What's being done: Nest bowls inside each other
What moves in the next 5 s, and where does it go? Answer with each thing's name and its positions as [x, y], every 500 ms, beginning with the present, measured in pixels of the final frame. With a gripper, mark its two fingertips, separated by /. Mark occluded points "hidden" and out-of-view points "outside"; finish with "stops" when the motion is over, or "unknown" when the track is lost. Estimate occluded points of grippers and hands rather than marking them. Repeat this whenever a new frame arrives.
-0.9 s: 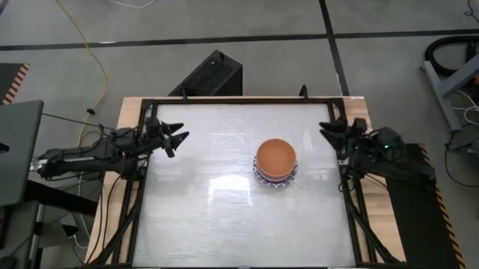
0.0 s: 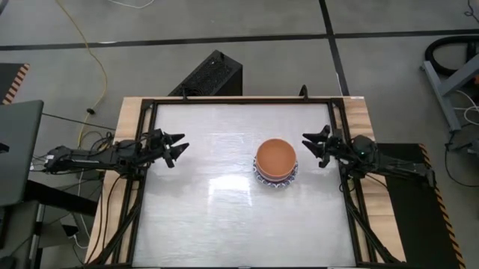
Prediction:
robot's left gripper: [185, 135]/[189, 144] [187, 141]/[190, 150] [188, 142]/[190, 152] [187, 140]/[190, 150] [187, 143]/[191, 153] [183, 145]/[189, 150] [176, 149]/[169, 163] [183, 151]/[179, 165] [186, 154]/[183, 168] [188, 151]/[187, 162] [186, 145]/[187, 156]
robot's right gripper: [301, 142]/[302, 135] [299, 155]/[299, 148] stops

